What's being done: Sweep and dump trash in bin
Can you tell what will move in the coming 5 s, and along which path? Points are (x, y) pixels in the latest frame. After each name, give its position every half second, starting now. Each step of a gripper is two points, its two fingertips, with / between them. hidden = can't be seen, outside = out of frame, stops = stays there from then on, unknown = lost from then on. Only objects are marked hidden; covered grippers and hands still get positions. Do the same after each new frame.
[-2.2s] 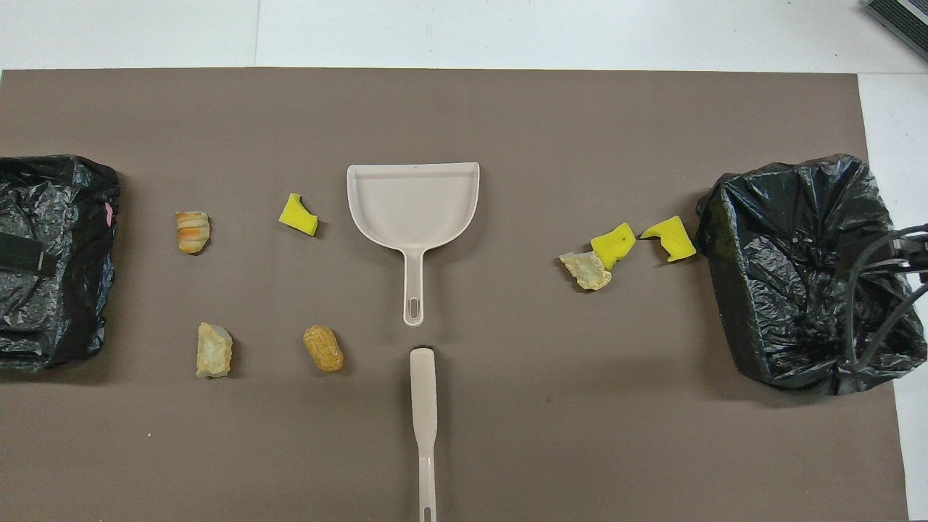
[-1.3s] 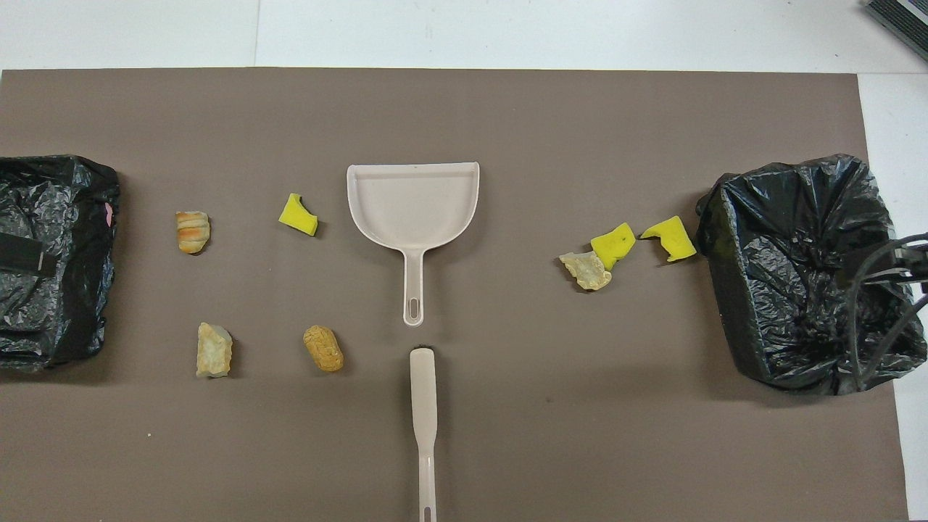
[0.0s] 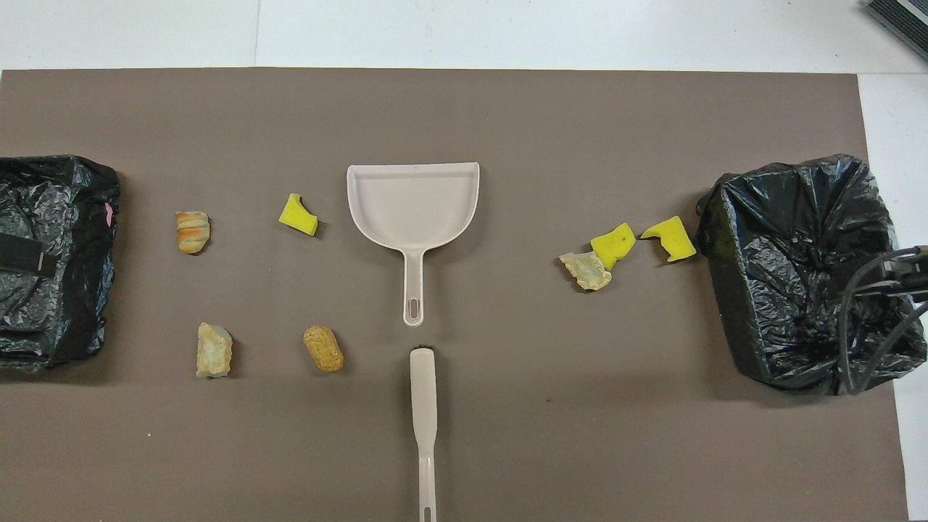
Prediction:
robot's left gripper: (44, 266)/outside (44, 266)/outside (44, 266)/outside (44, 266)/outside (44, 266)/outside (44, 266)/outside (71, 268)/outside (69, 268)/outside (160, 284)/(74, 267) (293, 349)/(215, 335) (376, 415)/(309, 403)
robot's right gripper: (912, 292)/(834, 290) (914, 292)/(836, 290) (913, 291)/(835, 288) (907, 290)/(830, 287) (908, 291)/(831, 289) (907, 292)/(830, 290) (905, 292)/(828, 290) (904, 292)/(827, 290) (903, 293)/(826, 291) (901, 292)/(824, 292) (888, 274)/(813, 285)

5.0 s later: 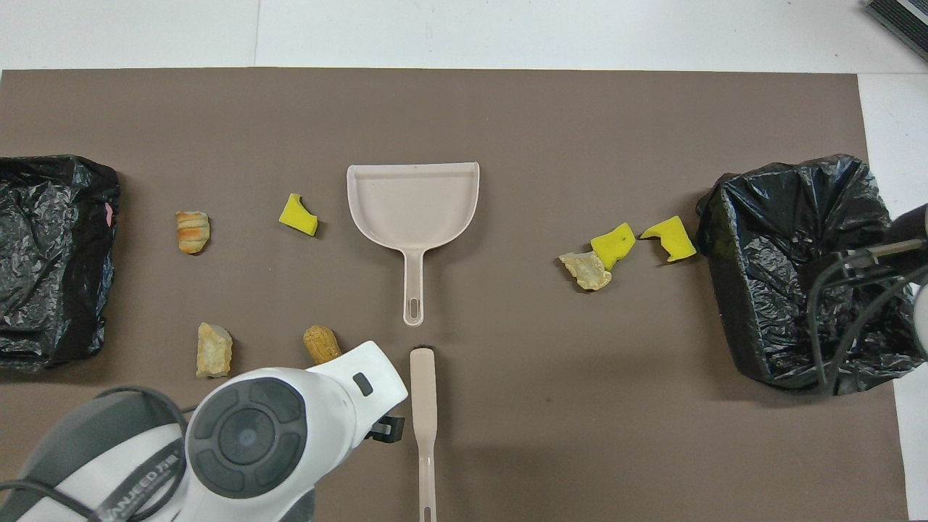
beige dustpan: (413, 218) (413, 218) (413, 218) (413, 218) (413, 218) (413, 218) (413, 218) (413, 218) (413, 218) (420, 216) (444, 210)
beige hand brush: (423, 429) (423, 429) (423, 429) (423, 429) (425, 428) (398, 414) (296, 363) (160, 296) (118, 248) (165, 231) (237, 259)
orange striped pastry: (191, 232) (191, 232) (191, 232) (191, 232) (191, 232) (191, 232) (191, 232) (191, 232) (191, 232) (210, 240) (260, 262)
robot's left gripper: (379, 420)/(313, 409) (440, 489)/(381, 480) (438, 483)/(395, 477) (440, 479)/(397, 473) (428, 475)/(412, 473) (419, 469)/(403, 468) (295, 418)/(275, 417) (140, 343)/(120, 342) (106, 289)/(88, 289) (150, 264)/(133, 262) (242, 302)/(227, 299)
robot's right gripper: (877, 270)/(802, 282) (763, 234)/(698, 250) (704, 229)/(641, 241) (706, 230)/(643, 241) (705, 231)/(642, 242) (672, 230)/(609, 236) (626, 233)/(564, 235) (516, 267)/(458, 265) (450, 290)/(397, 288) (448, 282)/(404, 282) (447, 270)/(427, 270)

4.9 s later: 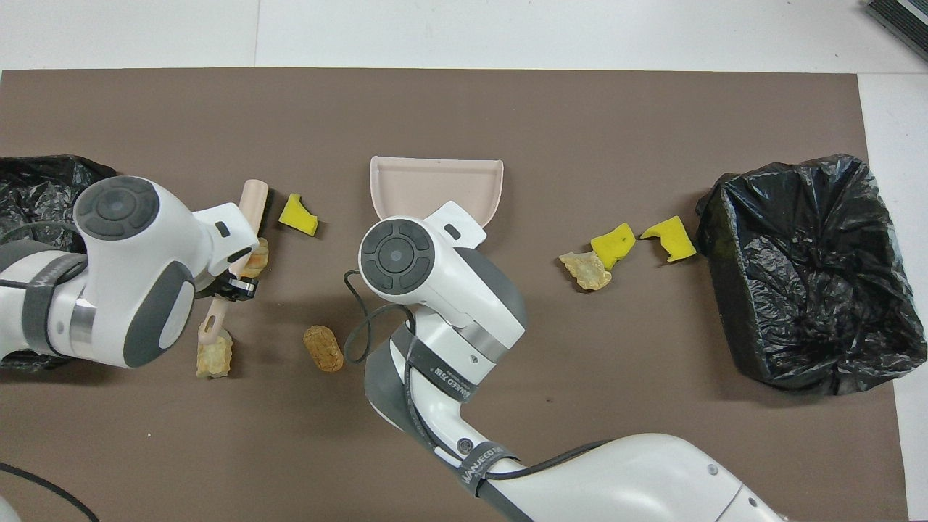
beige dustpan: (435, 212) (480, 202) (483, 222) (480, 236) (473, 245) (448, 251) (445, 251) (445, 251) (445, 251) (445, 254) (444, 272)
beige hand brush: (236, 255) (238, 272) (165, 349) (167, 411) (234, 394) (276, 338) (306, 323) (354, 322) (388, 327) (347, 397) (315, 457)
orange striped pastry: (252, 258) (290, 277) (290, 277) (290, 277) (294, 273) (313, 259) (340, 247) (382, 238) (419, 216) (419, 219) (416, 236)
pale bread chunk: (213, 349) (213, 349) (213, 349) (215, 347) (238, 328) (296, 292) (340, 284) (393, 290) (436, 289) (436, 294) (435, 312)
robot's left gripper: (230, 292)/(214, 289) (231, 316)/(214, 313) (165, 388)/(145, 390) (196, 447)/(179, 457) (259, 408)/(246, 420) (304, 364)/(290, 371) (316, 359)/(301, 360) (360, 360)/(345, 359) (395, 360)/(380, 358) (352, 433)/(335, 434) (322, 481)/(305, 488)
robot's right gripper: (442, 274)/(422, 274) (502, 260)/(481, 263) (548, 264)/(532, 277) (553, 244)/(545, 262) (550, 238)/(548, 257) (523, 233)/(523, 252) (521, 231)/(521, 250) (521, 232)/(521, 250) (520, 232)/(521, 251) (522, 235)/(523, 253) (521, 250)/(522, 268)

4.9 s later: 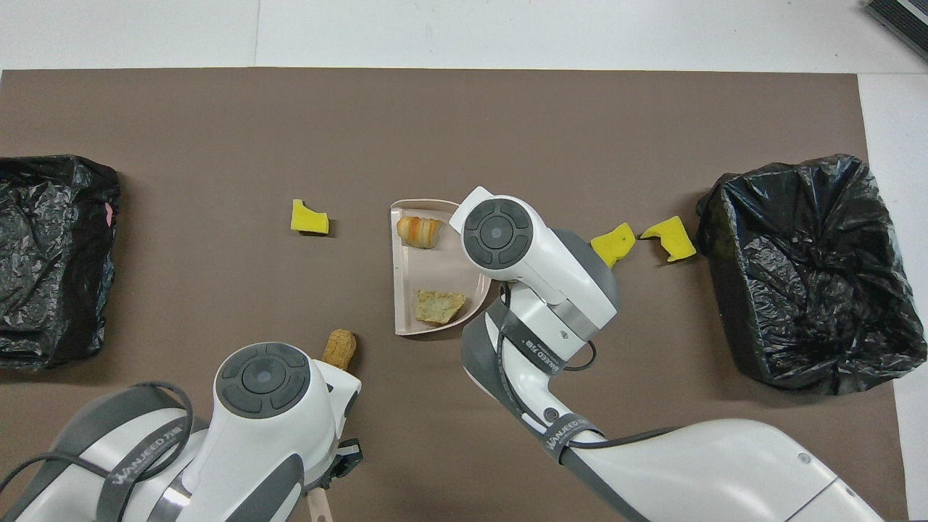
beige dustpan: (447, 267) (431, 293) (434, 290) (436, 287) (435, 284) (442, 287) (442, 287) (437, 287) (428, 282) (439, 272) (475, 257)
beige hand brush: (310, 467) (333, 414) (372, 361) (385, 340) (323, 311) (217, 265) (228, 258) (291, 278) (333, 308) (342, 321) (347, 343)
orange striped pastry: (419, 231) (403, 256) (407, 254) (412, 247) (415, 244) (422, 245) (424, 244) (418, 243) (410, 238) (433, 235) (474, 223)
yellow sponge scrap: (309, 218) (309, 218) (309, 218) (309, 218) (309, 218) (309, 218) (312, 219) (350, 238) (390, 258) (412, 254) (452, 241)
pale bread chunk: (438, 306) (421, 335) (425, 331) (436, 319) (432, 316) (436, 320) (433, 323) (429, 323) (422, 313) (427, 309) (463, 297)
golden brown nugget: (338, 351) (341, 351) (385, 311) (415, 284) (409, 281) (412, 283) (411, 283) (408, 282) (414, 276) (428, 279) (470, 270)
robot's left gripper: (323, 480)/(305, 487) (358, 444)/(344, 453) (397, 388)/(383, 395) (396, 377)/(381, 377) (322, 355)/(307, 354) (203, 307)/(188, 303) (207, 296)/(194, 290) (274, 317)/(262, 309) (323, 347)/(310, 340) (348, 360)/(333, 356) (340, 374)/(324, 374)
robot's right gripper: (524, 245)/(525, 264) (508, 273)/(509, 292) (511, 275)/(512, 294) (514, 273)/(514, 292) (514, 273)/(514, 291) (521, 276)/(520, 295) (521, 281)/(520, 300) (515, 279)/(513, 298) (507, 273)/(506, 292) (510, 268)/(509, 287) (551, 245)/(550, 265)

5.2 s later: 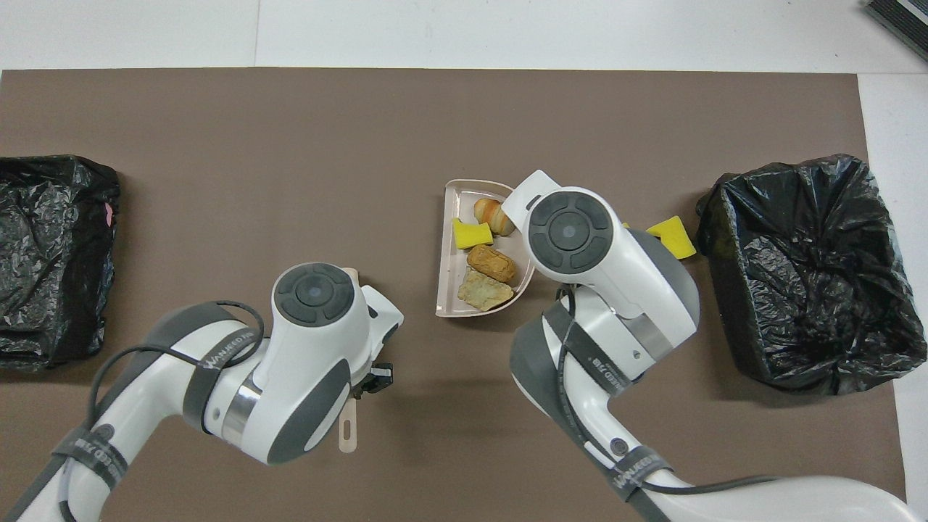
beige dustpan: (494, 249) (565, 241) (696, 229) (846, 247) (873, 265) (888, 266) (871, 258) (841, 249) (735, 233) (617, 204) (535, 177)
beige hand brush: (348, 354) (388, 428) (407, 472) (407, 471) (406, 466) (416, 456) stops
orange striped pastry: (494, 216) (559, 206) (679, 192) (824, 207) (822, 223) (804, 228) (788, 275) (776, 313) (776, 313) hidden (776, 313)
yellow sponge scrap: (471, 233) (536, 225) (660, 212) (802, 229) (799, 249) (786, 249) (778, 253) (771, 255) (771, 255) hidden (771, 255)
pale bread chunk: (484, 290) (555, 284) (682, 273) (830, 292) (845, 305) (776, 312) (766, 265) (758, 228) (758, 228) hidden (758, 228)
golden brown nugget: (492, 264) (562, 254) (691, 241) (837, 259) (844, 272) (809, 280) (789, 281) (773, 283) (767, 283) (767, 283) hidden
robot's left gripper: (356, 392)/(340, 393) (397, 467)/(381, 469) (418, 519)/(402, 521) (419, 516)/(403, 518) (416, 511)/(400, 512) (427, 441)/(374, 450) (335, 336)/(264, 341) (238, 255)/(160, 260) (137, 270)/(54, 267) (110, 266)/(27, 263) (69, 253)/outside
robot's right gripper: (574, 235)/(574, 256) (652, 218)/(653, 239) (793, 198)/(796, 219) outside outside outside outside outside (861, 206)/(864, 230) (712, 222)/(703, 244) (601, 232)/(584, 246)

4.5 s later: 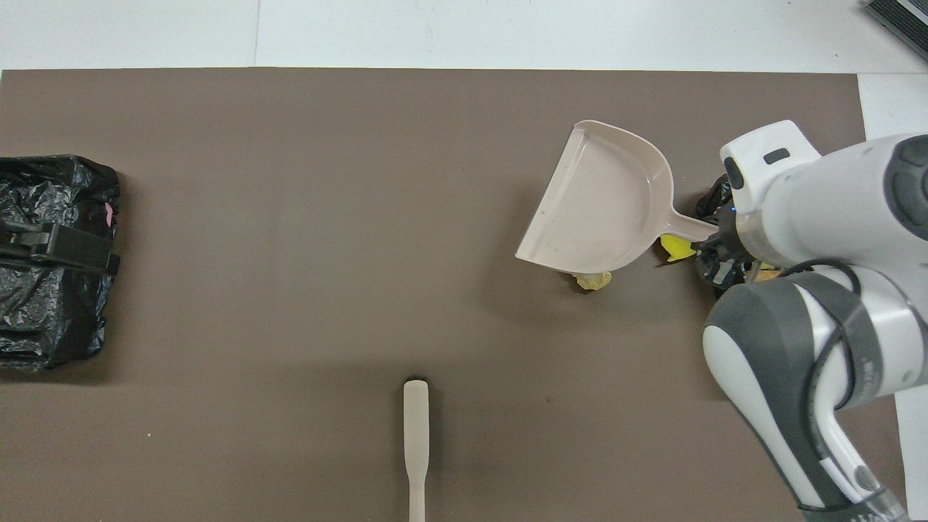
beige dustpan: (608, 202) (529, 174) (460, 184) (423, 210) stops
robot's left gripper: (108, 264)/(25, 261) (67, 253)/outside (61, 253)/outside (52, 254)/outside (50, 255)/outside (50, 255)/outside (153, 210)/(70, 208) (345, 224)/(281, 226) (407, 248)/(352, 249) (433, 258)/(380, 260) (437, 256)/(390, 257)
robot's right gripper: (702, 224)/(693, 245) (591, 234)/(573, 247) (496, 255)/(477, 262) (439, 270)/(420, 272) (446, 262)/(408, 264) (465, 289)/(409, 288) (458, 404)/(396, 398) outside/(379, 521) outside (433, 521)/(400, 518) (415, 507)/(400, 506)

